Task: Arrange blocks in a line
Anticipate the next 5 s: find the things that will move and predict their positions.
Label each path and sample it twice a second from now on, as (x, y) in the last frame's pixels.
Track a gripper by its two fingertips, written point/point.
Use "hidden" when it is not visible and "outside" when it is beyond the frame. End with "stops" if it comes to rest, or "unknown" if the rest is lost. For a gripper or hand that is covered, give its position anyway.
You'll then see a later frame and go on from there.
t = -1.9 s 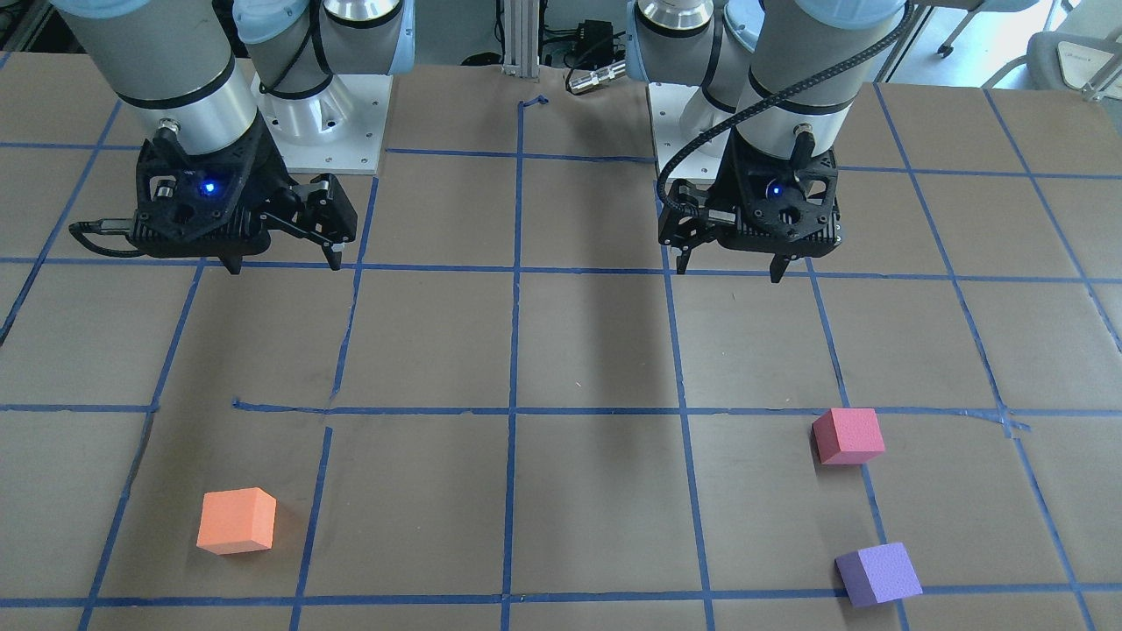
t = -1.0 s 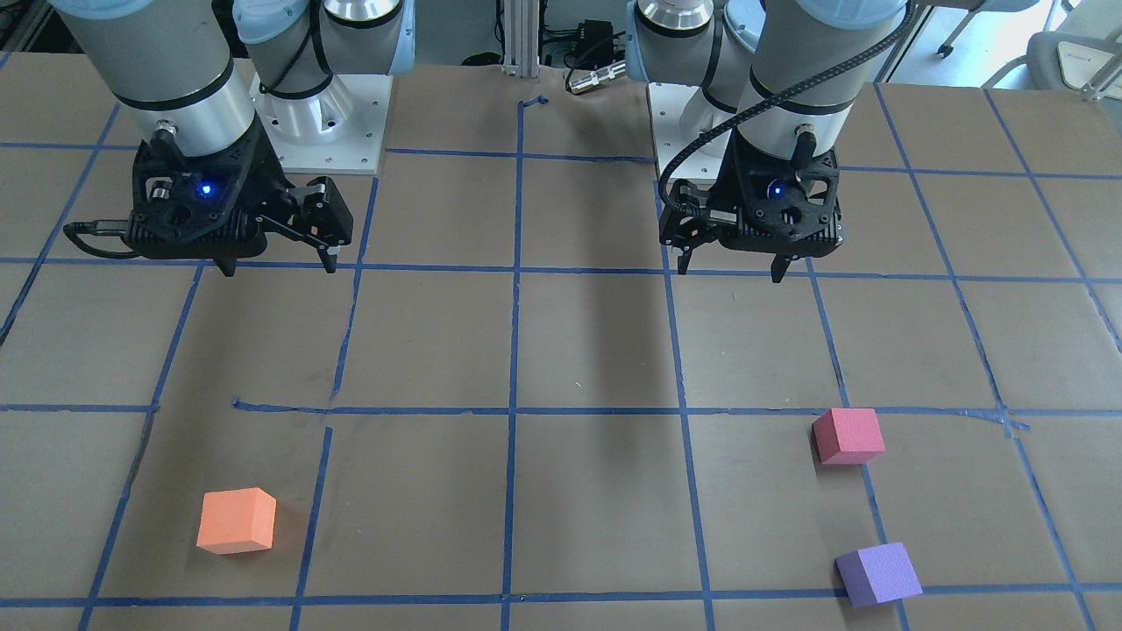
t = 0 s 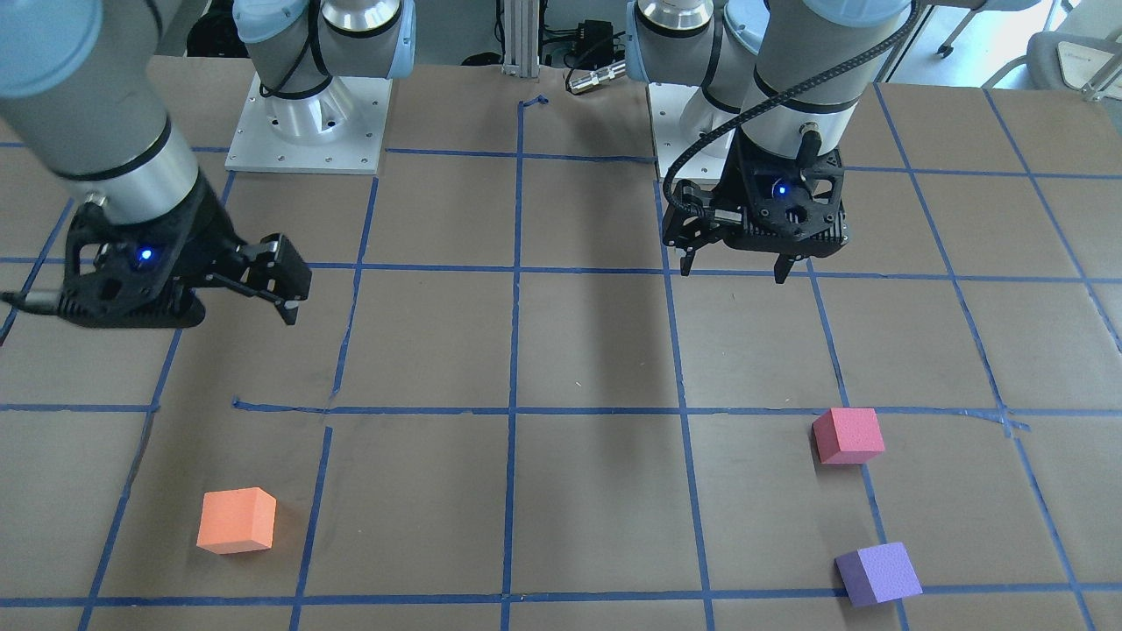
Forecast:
orange block: (237, 521) (237, 521) (249, 520) (287, 519) (325, 518) (390, 517) (477, 518) (535, 519) stops
robot's left gripper: (773, 279)/(688, 273) (772, 280)/(687, 273) (772, 280)/(687, 274) (772, 280)/(687, 273) (772, 280)/(687, 273) (774, 280)/(689, 273) (778, 281)/(693, 275) (778, 282)/(694, 276) (780, 283)/(695, 277) (792, 292)/(708, 288) (795, 351)/(712, 346)
robot's right gripper: (291, 315)/(197, 316) (260, 474)/(172, 480) (255, 523)/(176, 534) (266, 521)/(197, 532) (300, 524)/(253, 530) (471, 514)/(426, 516) (565, 515)/(521, 519) (557, 517)/(514, 521) (559, 517)/(506, 520) (540, 509)/(466, 510) (439, 398)/(350, 397)

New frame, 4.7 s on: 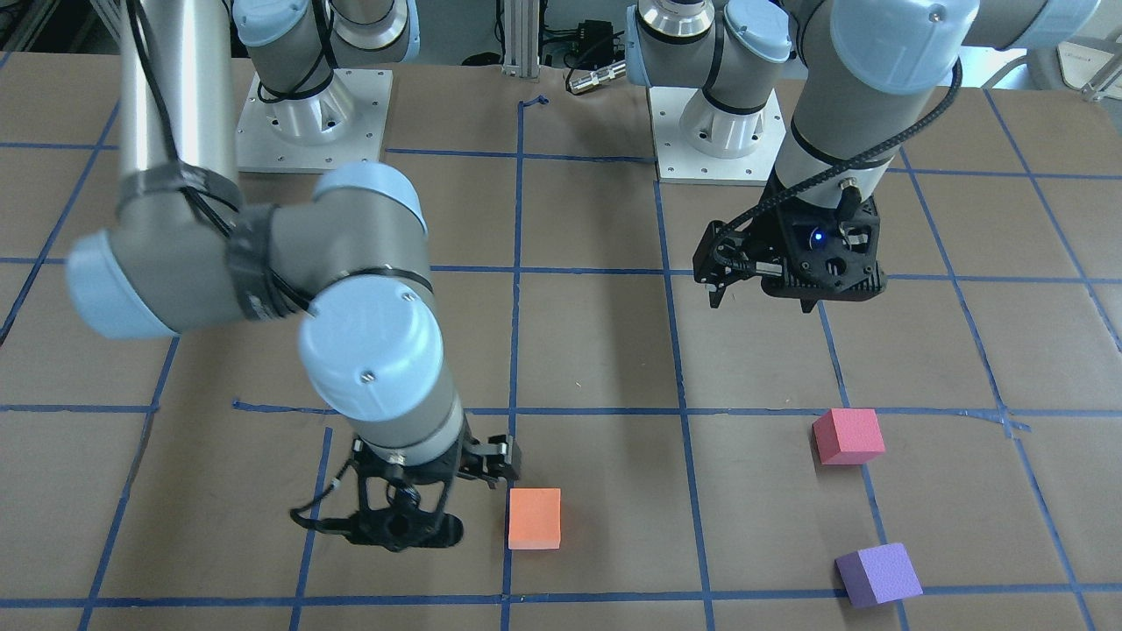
orange block: (535, 519) (535, 519) (535, 519) (535, 519) (535, 519) (535, 519) (535, 519) (616, 513) (748, 504) (881, 494) (891, 496)
robot's left gripper: (799, 306)/(716, 303) (758, 385)/(677, 375) (659, 460)/(582, 449) (604, 513)/(530, 509) (579, 522)/(505, 524) (573, 521)/(503, 524) (556, 519)/(514, 522) (596, 526)/(552, 528) (753, 528)/(708, 532) (899, 500)/(856, 501) (915, 493)/(875, 492)
robot's right gripper: (495, 478)/(414, 476) (397, 322)/(306, 323) (343, 240)/(254, 240) (227, 250)/(131, 240) (226, 246)/(126, 236) (243, 247)/(142, 240) (240, 251)/(138, 243) (240, 238)/(138, 230) (236, 235)/(133, 227) (223, 242)/(117, 233) (218, 232)/(109, 222)

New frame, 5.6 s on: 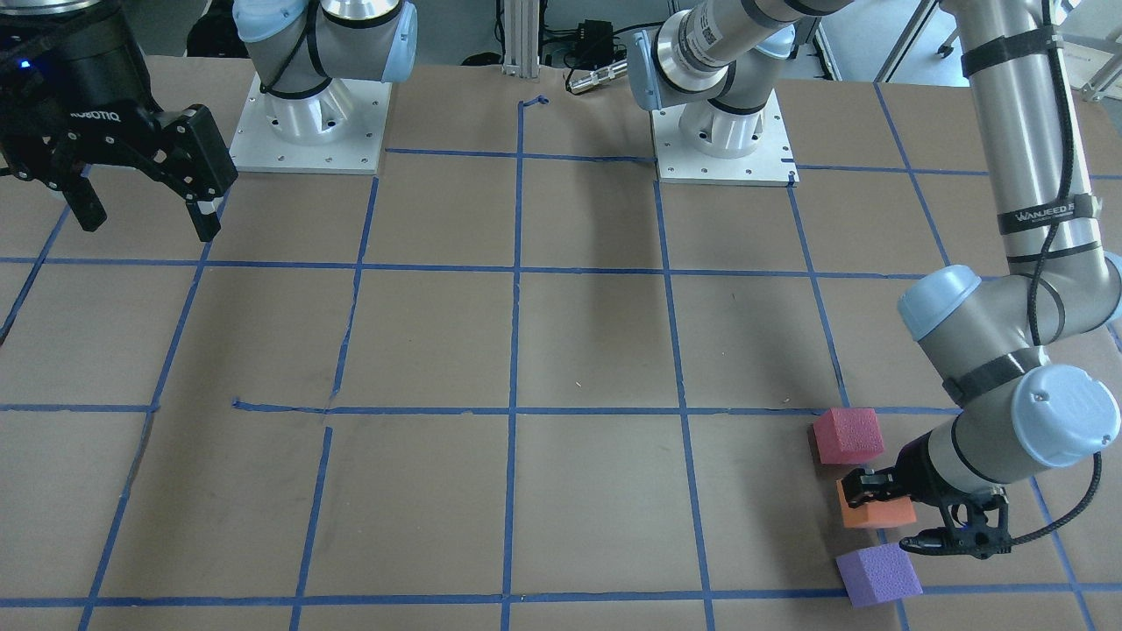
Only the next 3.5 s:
robot's left gripper: (887, 499)/(849, 500) (865, 495)/(828, 496) (869, 502)/(831, 502) (874, 500)/(836, 501) (877, 498)/(837, 499) (901, 480)/(835, 481) (872, 389)/(792, 380) (776, 312)/(688, 295)
robot's right gripper: (209, 236)/(101, 226) (213, 223)/(106, 214) (230, 205)/(126, 197) (237, 193)/(134, 185) stops

